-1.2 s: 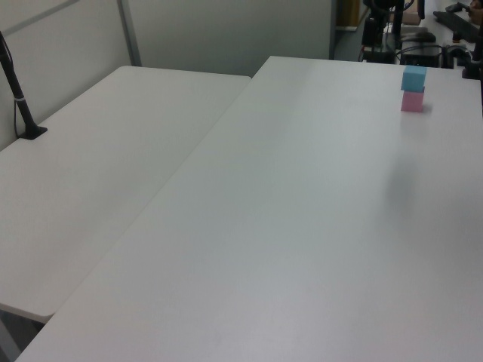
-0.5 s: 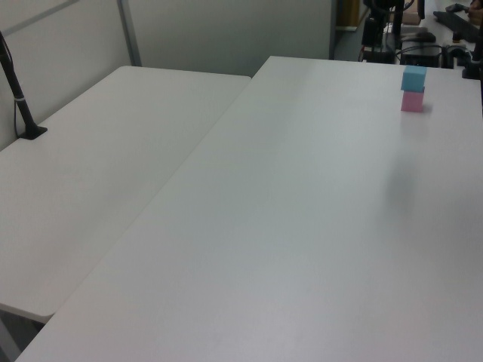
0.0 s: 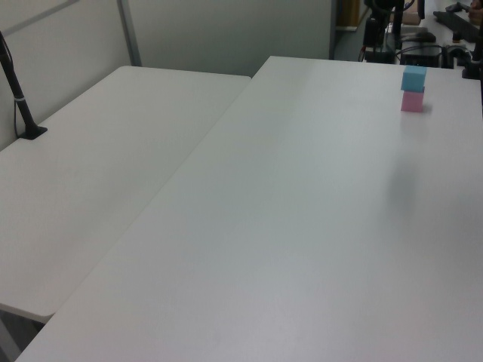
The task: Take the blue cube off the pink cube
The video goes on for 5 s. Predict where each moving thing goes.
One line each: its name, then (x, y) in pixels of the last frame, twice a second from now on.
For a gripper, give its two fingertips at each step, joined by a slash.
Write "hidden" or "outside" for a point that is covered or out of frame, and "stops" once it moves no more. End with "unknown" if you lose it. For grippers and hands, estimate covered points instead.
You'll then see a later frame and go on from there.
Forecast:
blue cube: (414, 79) (414, 79) (414, 79) (414, 79) (414, 79) (412, 79) (399, 71) (367, 83) (343, 107) (338, 123) (337, 130)
gripper: (379, 46)/(371, 61) (399, 37)/(398, 52) (423, 29)/(423, 42) (414, 59)/(413, 73) (420, 62)/(417, 77) (420, 72)/(417, 84) (409, 68)/(406, 76) (367, 76)/(362, 83) (352, 105)/(347, 112) (343, 122)/(338, 131) (345, 117)/(337, 132)

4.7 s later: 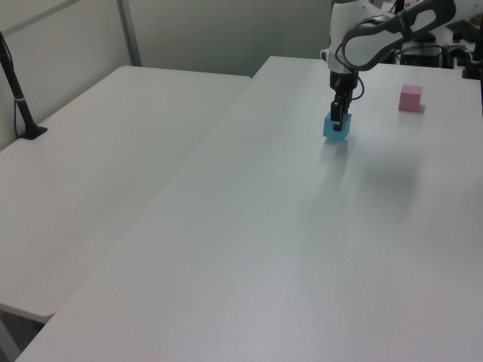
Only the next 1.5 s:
gripper: (343, 122)/(338, 132) (345, 115)/(336, 130) (360, 73)/(347, 86) (414, 20)/(398, 30)

